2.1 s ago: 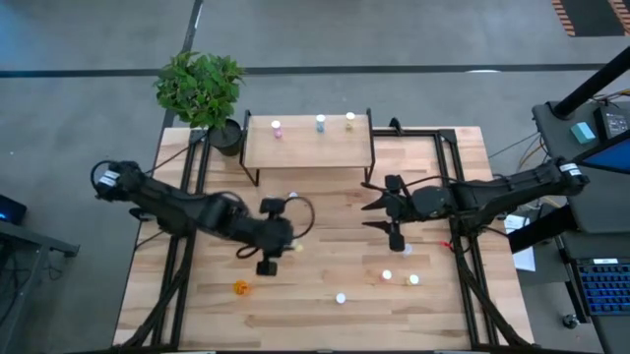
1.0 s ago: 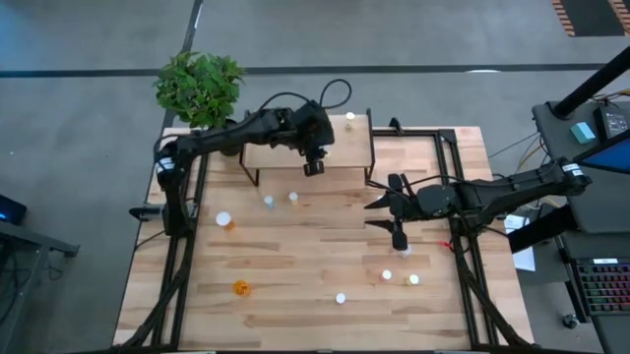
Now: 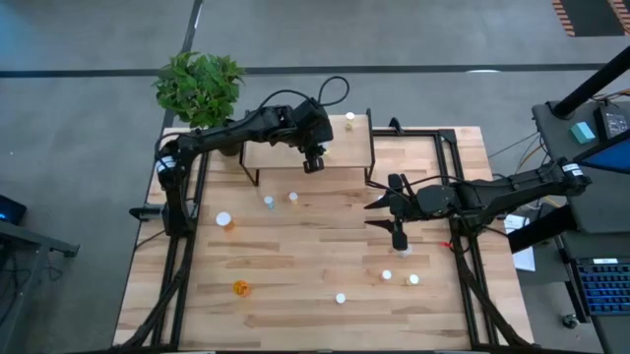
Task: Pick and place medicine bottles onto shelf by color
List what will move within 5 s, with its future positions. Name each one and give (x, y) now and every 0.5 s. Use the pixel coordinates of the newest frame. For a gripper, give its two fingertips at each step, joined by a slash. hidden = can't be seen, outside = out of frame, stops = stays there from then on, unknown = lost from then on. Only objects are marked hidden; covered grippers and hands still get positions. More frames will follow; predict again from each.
robot's left gripper: (322, 142)/(324, 149) (322, 141)/(323, 149) (324, 141)/(325, 148) (326, 141)/(327, 149) (325, 140)/(327, 148) (323, 131)/(326, 146) (343, 155)/(343, 173) (365, 190)/(363, 208) (372, 178)/(373, 197) (375, 170)/(376, 190) (375, 169)/(377, 189)
robot's right gripper: (364, 222)/(364, 210) (364, 222)/(364, 210) (364, 222)/(364, 210) (364, 222)/(364, 210) (364, 222)/(364, 210) (364, 222)/(364, 210) (363, 213)/(363, 201) (378, 207)/(377, 196) (389, 195)/(390, 185) (390, 203)/(389, 193) (388, 206)/(388, 196)

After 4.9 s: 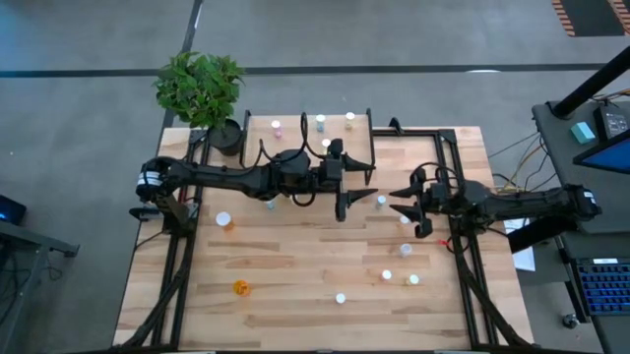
robot's left gripper: (375, 169)/(377, 189) (375, 169)/(377, 189) (375, 167)/(377, 186) (365, 156)/(370, 174) (340, 174)/(342, 193) (312, 197)/(313, 214) (291, 186)/(292, 204) (283, 184)/(284, 203) stops
robot's right gripper: (389, 205)/(388, 195) (388, 206)/(387, 197) (387, 206)/(387, 197) (384, 200)/(384, 190) (374, 187)/(375, 177) (345, 173)/(350, 161) (324, 158)/(330, 140) (326, 150)/(331, 131) (322, 152)/(326, 136) (323, 149)/(326, 138) (324, 146)/(325, 140)

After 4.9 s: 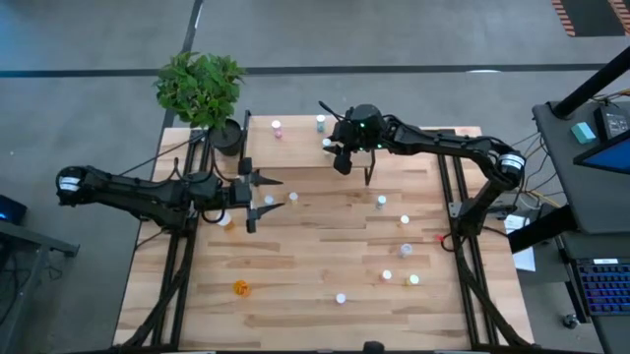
small bottle of yellow pills: (327, 147) (334, 144) (349, 142) stops
small bottle of yellow-orange pills: (293, 198) (293, 198) (293, 198) (293, 198) (293, 198) (293, 198) (293, 198) hidden (303, 207) (298, 183) (274, 157)
robot's left gripper: (283, 184)/(285, 202) (283, 184)/(285, 202) (283, 183)/(285, 202) (283, 183)/(285, 201) (288, 192)/(289, 210) (292, 198)/(297, 212) (292, 190)/(298, 203) (295, 191)/(299, 198) (299, 196)/(301, 202) (307, 184)/(309, 191) (270, 145)/(275, 150)
robot's right gripper: (323, 147)/(325, 140) (330, 144)/(332, 137) (346, 141)/(349, 135) (347, 146)/(351, 139) (347, 142)/(355, 128) (350, 170)/(354, 153) (349, 182)/(352, 165) (350, 183)/(352, 166) stops

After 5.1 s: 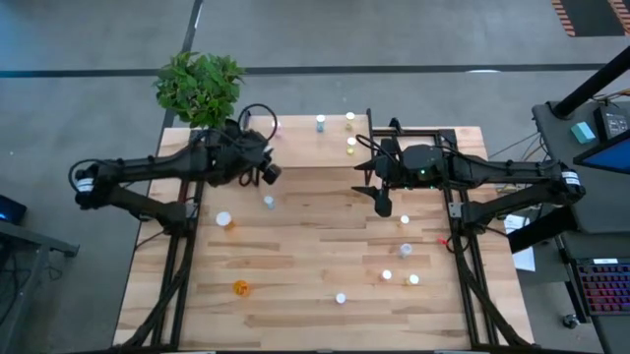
small bottle of blue pills: hidden hidden hidden hidden (381, 202) (381, 202) (381, 202) (381, 202) (381, 202) (376, 203) (357, 196)
robot's left gripper: (266, 143)/(271, 148) (261, 140)/(266, 145) (259, 141)/(266, 147) (257, 137)/(267, 146) (267, 144)/(275, 155) (286, 168)/(290, 183) stops
robot's right gripper: (351, 187)/(353, 170) (352, 188)/(354, 171) (352, 189)/(354, 172) (362, 193)/(367, 179) (376, 210)/(381, 196) (382, 203)/(389, 190) (379, 205)/(386, 193) (376, 207)/(383, 195) (376, 205)/(381, 198) (376, 204)/(379, 199) (355, 202)/(357, 197)

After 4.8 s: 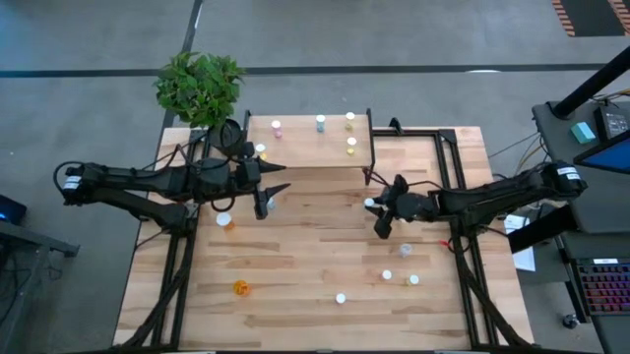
small bottle of blue pills: (369, 205) (338, 184) (314, 154) (295, 130) (293, 127) (297, 130) stops
robot's left gripper: (287, 168)/(290, 182) (279, 162)/(283, 177) (268, 157)/(273, 172) (266, 157)/(271, 172) (267, 158)/(271, 173) (267, 157)/(271, 172) (268, 158)/(273, 173) (280, 169)/(284, 183) (278, 224)/(279, 235) (217, 220)/(227, 227) (216, 213)/(231, 221)
robot's right gripper: (365, 207)/(368, 201) (333, 185)/(335, 180) (300, 147)/(304, 142) (292, 129)/(296, 125) (292, 129)/(297, 125) (294, 131)/(300, 126) (293, 127)/(302, 118) (309, 143)/(316, 131) (332, 193)/(335, 179) (342, 194)/(346, 179) (344, 194)/(348, 180)

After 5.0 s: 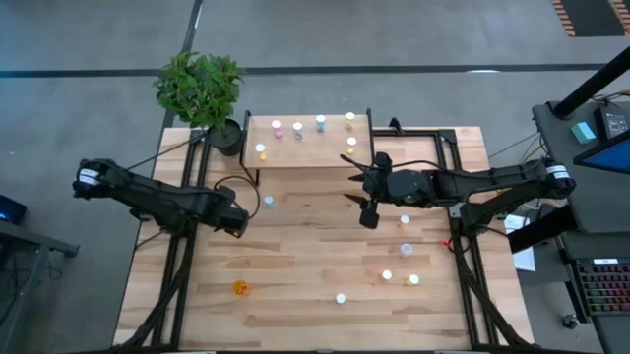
orange bottle with white cap: hidden hidden hidden hidden hidden hidden (282, 218) (292, 178) hidden hidden hidden
robot's left gripper: (216, 213)/(231, 221) (215, 213)/(230, 221) (219, 214)/(233, 222) (225, 216)/(238, 225) (227, 217)/(237, 224) (241, 226)/(250, 236) (278, 202)/(281, 216) (292, 164)/(293, 177) (287, 141)/(289, 154) stops
robot's right gripper: (344, 194)/(348, 180) (344, 194)/(347, 180) (344, 194)/(348, 180) (344, 194)/(348, 180) (344, 194)/(348, 180) (345, 195)/(349, 181) (349, 196)/(353, 182) (361, 199)/(365, 186) stops

